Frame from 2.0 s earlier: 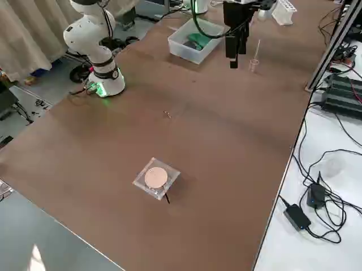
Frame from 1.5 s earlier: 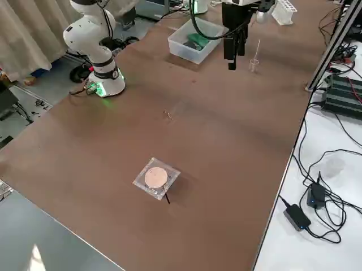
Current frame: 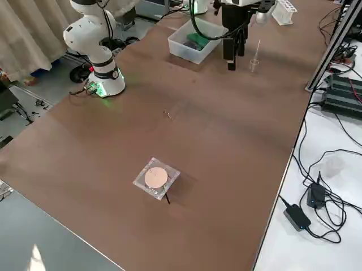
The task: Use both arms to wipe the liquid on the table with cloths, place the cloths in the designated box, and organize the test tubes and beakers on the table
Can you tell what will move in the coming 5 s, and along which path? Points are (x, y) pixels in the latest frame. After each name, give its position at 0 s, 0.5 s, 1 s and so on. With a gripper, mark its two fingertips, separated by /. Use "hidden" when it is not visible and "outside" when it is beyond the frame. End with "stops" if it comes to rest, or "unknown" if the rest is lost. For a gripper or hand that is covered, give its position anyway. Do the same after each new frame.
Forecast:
green cloth: (200, 40) (200, 40) (200, 40) (200, 40) (201, 40) (218, 32) (234, 25) (241, 24) (245, 24) stops
robot's left gripper: (216, 14)/(225, 11) (205, 31)/(213, 26) (201, 39)/(209, 33) (202, 42)/(208, 38) (209, 39)/(210, 39) (220, 21)/(220, 21) (246, 1)/(246, 0) (258, 1)/(258, 1) (246, 20)/(246, 20) (241, 26)/(241, 26) (243, 17)/(243, 17)
robot's right gripper: (232, 69)/(241, 56) (232, 69)/(241, 56) (233, 69)/(241, 56) (233, 69)/(241, 56) (233, 68)/(241, 55) (233, 68)/(241, 55) (233, 68)/(241, 55) (231, 69)/(240, 56) (232, 67)/(240, 54) (238, 64)/(242, 52) (225, 59)/(232, 49)

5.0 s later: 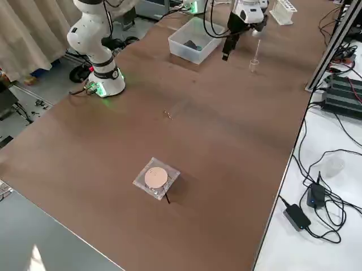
green cloth: (247, 24) (247, 23) (247, 23) (248, 24) (247, 32) (248, 26) (249, 20) (250, 18) (252, 29) (253, 41) (235, 33)
dark gray cloth: (192, 46) (192, 46) (192, 46) (192, 46) (192, 46) (196, 41) (199, 35) (202, 35) (207, 54) (211, 74) (194, 88)
robot's left gripper: (243, 17)/(243, 17) (246, 7)/(246, 7) (251, 12)/(251, 11) (254, 22)/(254, 22) (252, 27)/(252, 27) (250, 24)/(250, 24) (255, 14)/(255, 14) (252, 10)/(253, 10) (249, 27)/(250, 26) (255, 36)/(255, 36) (248, 10)/(248, 10)
robot's right gripper: (225, 59)/(232, 49) (207, 49)/(216, 41) (193, 39)/(202, 31) (191, 51)/(199, 44) (190, 53)/(198, 47) (193, 54)/(197, 50) (199, 46)/(200, 45) (208, 26)/(208, 26) (219, 32)/(220, 32) (215, 76)/(216, 75) (195, 103)/(196, 102)

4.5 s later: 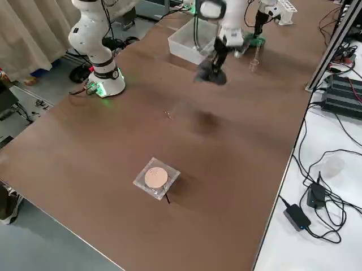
green cloth: (253, 41) (235, 33) (217, 25) (206, 25) (204, 36) stops
dark gray cloth: (211, 74) (194, 88) (178, 103) (171, 114) (177, 120) (180, 107) (171, 109) (163, 113) (168, 110) (173, 106) (178, 106)
robot's left gripper: (255, 36)/(255, 36) (248, 10)/(248, 10) (218, 5)/(218, 5) (210, 15)/(213, 10) (239, 10)/(241, 4) (259, 26)/(259, 24) (265, 32)/(264, 31) (261, 40)/(260, 39) stops
robot's right gripper: (215, 76)/(216, 75) (195, 103)/(196, 102) (179, 109)/(180, 108) (168, 121)/(168, 120) (179, 125)/(180, 124) (188, 107)/(188, 106) (177, 103)/(178, 102) (163, 121)/(164, 120) (177, 116)/(177, 115) (188, 96)/(189, 95) (178, 109)/(179, 108)

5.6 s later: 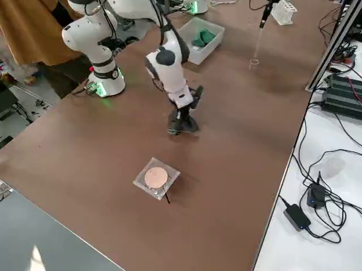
dark gray cloth: (183, 124) (194, 95) (206, 66) (209, 46) (200, 40) (191, 34) (191, 38) (191, 43) stops
robot's left gripper: (262, 26)/(262, 25) (274, 0)/outside outside outside outside outside outside outside outside outside outside
robot's right gripper: (187, 120)/(187, 119) (212, 92)/(212, 91) (219, 62)/(220, 61) (214, 36)/(215, 35) (202, 20)/(203, 19) (194, 31)/(195, 30) (198, 31)/(206, 24) (227, 42)/(230, 29) (244, 51)/(242, 37) (249, 61)/(242, 48) (251, 60)/(239, 51)

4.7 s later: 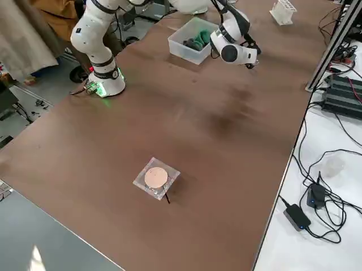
small glass beaker: (254, 66) (254, 66) (254, 66) (254, 66) (254, 66) (254, 66) (254, 66) (255, 65) (257, 66) (261, 68) (255, 77)
robot's right gripper: (250, 63)/(240, 51) (249, 61)/(237, 52) (253, 67)/(240, 60) (257, 69)/(244, 63) (258, 69)/(246, 64) (259, 66)/(247, 61) (258, 64)/(250, 60) (259, 64)/(254, 62) (263, 68)/(258, 65) (270, 73)/(264, 72) (272, 87)/(265, 86)

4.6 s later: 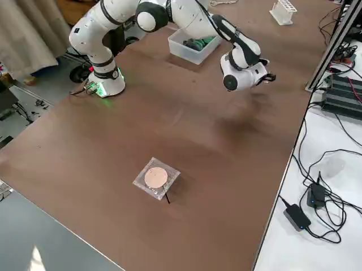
small glass beaker: (261, 69) (253, 79) (245, 89) (231, 101) (208, 117) (184, 133) (172, 145) (161, 156) (151, 167) (153, 168) (153, 169)
robot's right gripper: (271, 74)/(265, 73) (271, 90)/(264, 89) (258, 98)/(251, 95) (239, 104)/(230, 101) (214, 115)/(205, 110) (195, 132)/(187, 126) (179, 151)/(172, 144) (167, 163)/(161, 155) (163, 167)/(156, 158) (165, 169)/(158, 160) (167, 174)/(153, 157)

